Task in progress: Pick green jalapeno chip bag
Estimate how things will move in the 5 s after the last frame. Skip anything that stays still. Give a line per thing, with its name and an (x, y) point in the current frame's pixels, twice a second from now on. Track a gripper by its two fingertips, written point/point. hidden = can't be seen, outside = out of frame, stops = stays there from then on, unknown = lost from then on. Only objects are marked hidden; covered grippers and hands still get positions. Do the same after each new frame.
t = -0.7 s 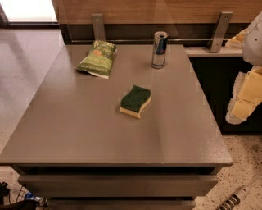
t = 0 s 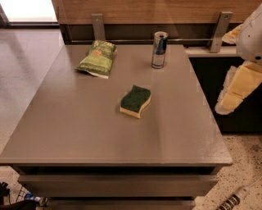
green jalapeno chip bag: (97, 59) (97, 59) (97, 59) (97, 59) (97, 59) (97, 59) (97, 59) (97, 59) (95, 59) (92, 58) (90, 55)
robot gripper: (220, 112)/(223, 39) (185, 85)/(203, 23) (150, 58)/(183, 7) (141, 44)/(175, 2) (130, 46)/(161, 7) (114, 50)/(141, 16) (99, 59)/(124, 31) (92, 65)/(116, 40) (88, 67)/(108, 47) (86, 67)/(101, 52) (87, 65)/(96, 55)

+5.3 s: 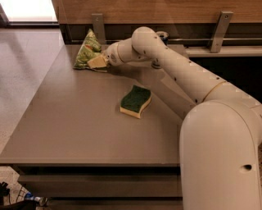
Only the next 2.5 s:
green jalapeno chip bag: (90, 54) (90, 54) (90, 54) (90, 54) (90, 54) (84, 43)
robot gripper: (88, 64)/(93, 57) (88, 64)/(93, 57) (88, 64)/(93, 57) (88, 64)/(93, 57) (88, 64)/(93, 57) (84, 54)/(89, 46)

